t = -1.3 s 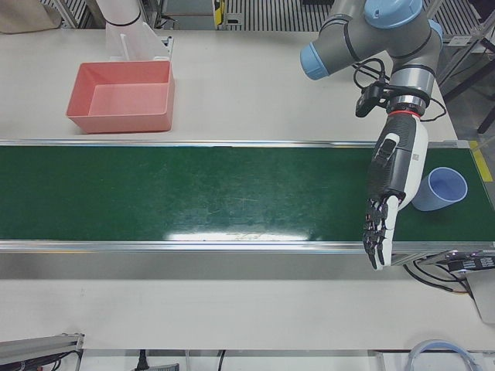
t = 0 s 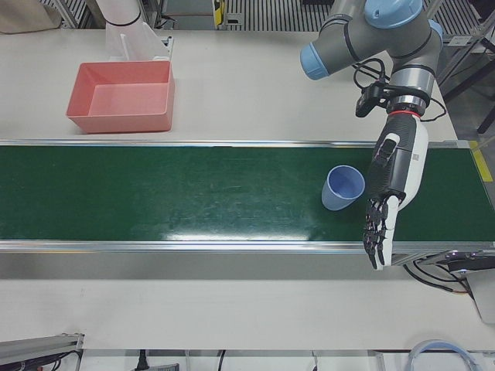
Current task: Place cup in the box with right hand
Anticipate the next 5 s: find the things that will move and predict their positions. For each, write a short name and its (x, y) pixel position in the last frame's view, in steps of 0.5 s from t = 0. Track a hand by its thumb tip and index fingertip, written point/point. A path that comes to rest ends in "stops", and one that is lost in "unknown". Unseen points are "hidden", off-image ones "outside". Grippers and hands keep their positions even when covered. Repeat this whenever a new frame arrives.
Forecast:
blue plastic cup: (343, 188) (303, 188) (264, 187) (225, 187) (183, 186) (143, 186) (103, 186) (62, 186) (30, 189) (3, 192) hidden

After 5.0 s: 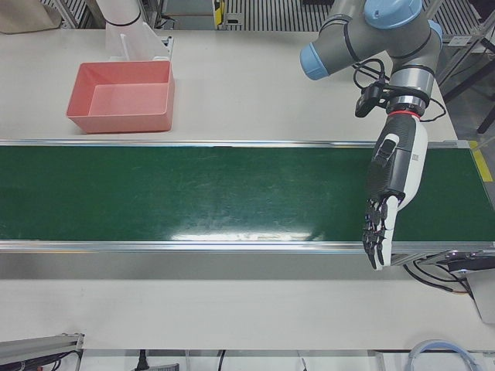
blue plastic cup: hidden hidden hidden hidden hidden hidden hidden hidden (4, 73) (27, 69) (62, 63)
left robot hand: outside outside outside outside outside outside outside outside (12, 56)/(22, 94) (34, 53)/(46, 91) (67, 48)/(82, 87)

